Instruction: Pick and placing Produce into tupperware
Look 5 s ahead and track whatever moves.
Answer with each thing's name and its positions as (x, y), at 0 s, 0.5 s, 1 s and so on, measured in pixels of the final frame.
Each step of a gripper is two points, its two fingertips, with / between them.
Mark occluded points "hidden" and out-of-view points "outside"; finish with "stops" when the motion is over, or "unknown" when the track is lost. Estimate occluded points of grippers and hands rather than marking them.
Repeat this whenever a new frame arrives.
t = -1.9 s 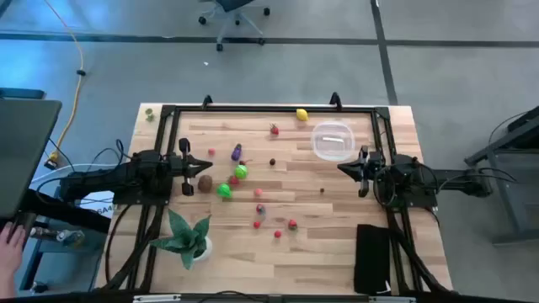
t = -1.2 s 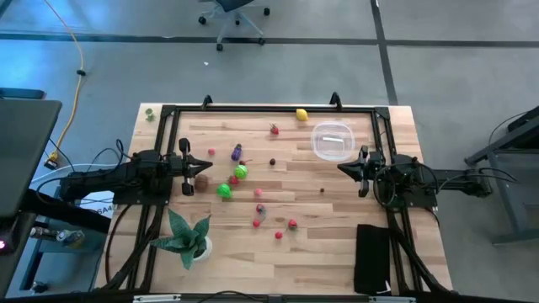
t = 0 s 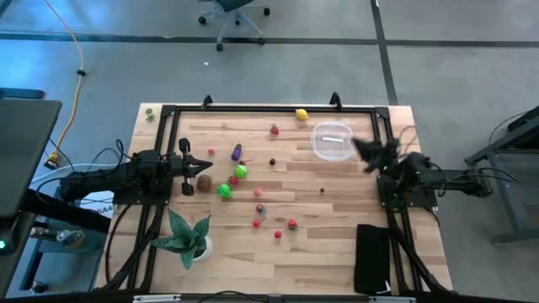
clear plastic container: (333, 141) (333, 141) (333, 141) (333, 141) (333, 141) (318, 162) (306, 173) (291, 181) stops
robot's right gripper: (351, 138)/(351, 138) (366, 125)/(366, 125) (350, 129)/(350, 129) (333, 141)/(333, 141) (318, 154)/(318, 154) (300, 175)/(300, 175) (287, 188)/(287, 188) (272, 192)/(272, 192) (279, 181)/(279, 181) (289, 131)/(289, 131) (296, 102)/(296, 102)

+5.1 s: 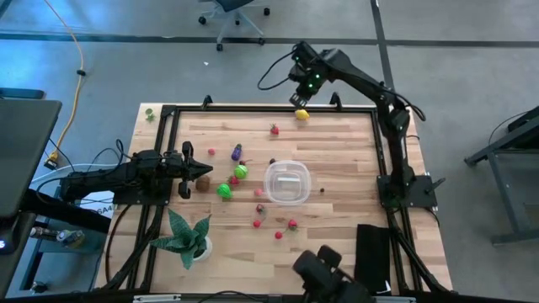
robot's right gripper: (299, 99)/(299, 99) (296, 105)/(296, 105) (301, 113)/(303, 109) (298, 115)/(302, 108) (296, 120)/(300, 113) (298, 126)/(302, 118) (299, 127)/(303, 120) (293, 134)/(296, 129) (284, 137)/(287, 130) (277, 165)/(279, 156) (277, 185)/(278, 175)

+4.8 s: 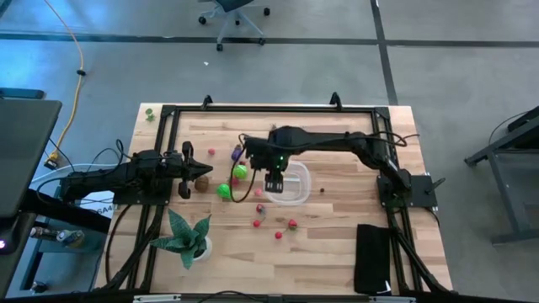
robot's right gripper: (272, 180)/(273, 171) (279, 187)/(280, 178) (279, 185)/(280, 175) (285, 183)/(287, 172) (302, 174)/(307, 162) (318, 193)/(323, 184) (322, 193)/(328, 184) (320, 197)/(327, 188) (319, 196)/(325, 188) (319, 192)/(323, 188) (320, 191)/(322, 189)

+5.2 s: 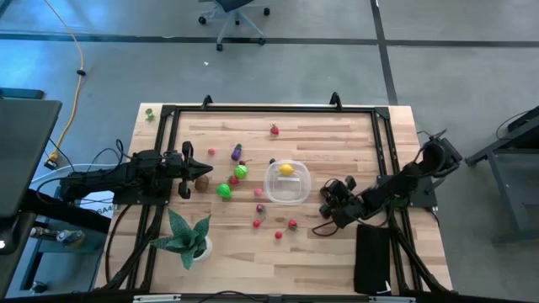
small dark blueberry: (322, 190) (307, 178) hidden hidden hidden hidden (291, 181) stops
robot's right gripper: (320, 191)/(321, 189) (305, 179)/(306, 177) (292, 181)/(293, 179) (289, 185)/(290, 182) (289, 185)/(291, 179) (291, 185)/(292, 179) (299, 225)/(300, 218) (295, 229)/(297, 217) (290, 231)/(292, 217) (289, 229)/(291, 216) (290, 226)/(291, 218)

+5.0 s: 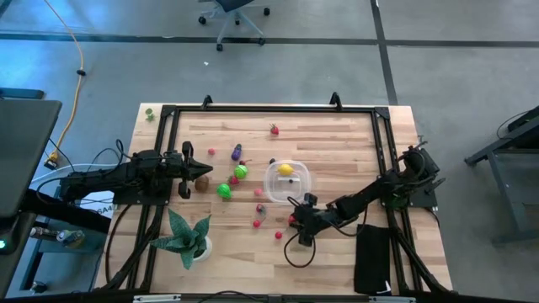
red strawberry: (292, 220) hidden hidden hidden (285, 182) stops
robot's right gripper: (290, 226)/(291, 218) (285, 229)/(286, 221) (286, 196)/(287, 187) (284, 183)/(284, 176) (283, 189)/(283, 182) (283, 189)/(282, 181) (283, 189)/(283, 179) (294, 186)/(295, 175) (287, 231)/(287, 219) (274, 241)/(273, 229) (277, 240)/(276, 229)

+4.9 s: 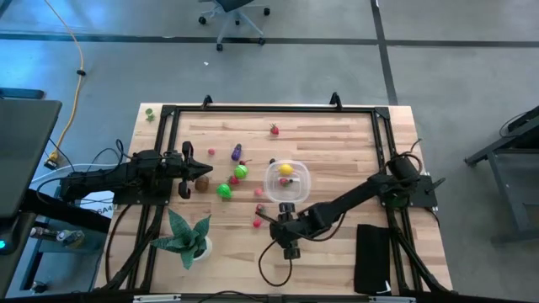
robot's right gripper: (277, 240)/(276, 228) (278, 240)/(277, 229) (278, 238)/(277, 231) (277, 236)/(276, 230) (285, 199)/(285, 194) (297, 183)/(298, 178) (297, 183)/(298, 179) (296, 183)/(297, 177) (296, 184)/(297, 176) (288, 156)/(291, 147) (278, 117)/(282, 111)

